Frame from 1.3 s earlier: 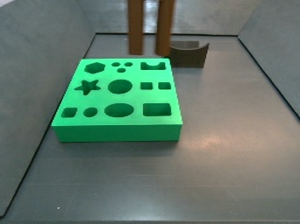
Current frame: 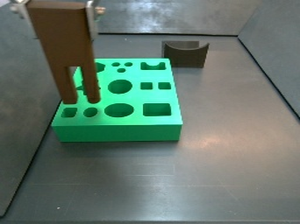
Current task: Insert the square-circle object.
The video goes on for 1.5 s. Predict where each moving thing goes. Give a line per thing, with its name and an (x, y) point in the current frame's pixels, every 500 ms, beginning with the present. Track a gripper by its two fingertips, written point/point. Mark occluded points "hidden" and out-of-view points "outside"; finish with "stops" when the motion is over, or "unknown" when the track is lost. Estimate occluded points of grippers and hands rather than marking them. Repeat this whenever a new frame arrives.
brown two-pronged square-circle peg: (69, 48) (63, 59) (60, 69) (67, 75)
robot gripper: (37, 37)/(94, 38) (31, 50)/(87, 50) (29, 61)/(84, 61) (40, 67)/(91, 68)

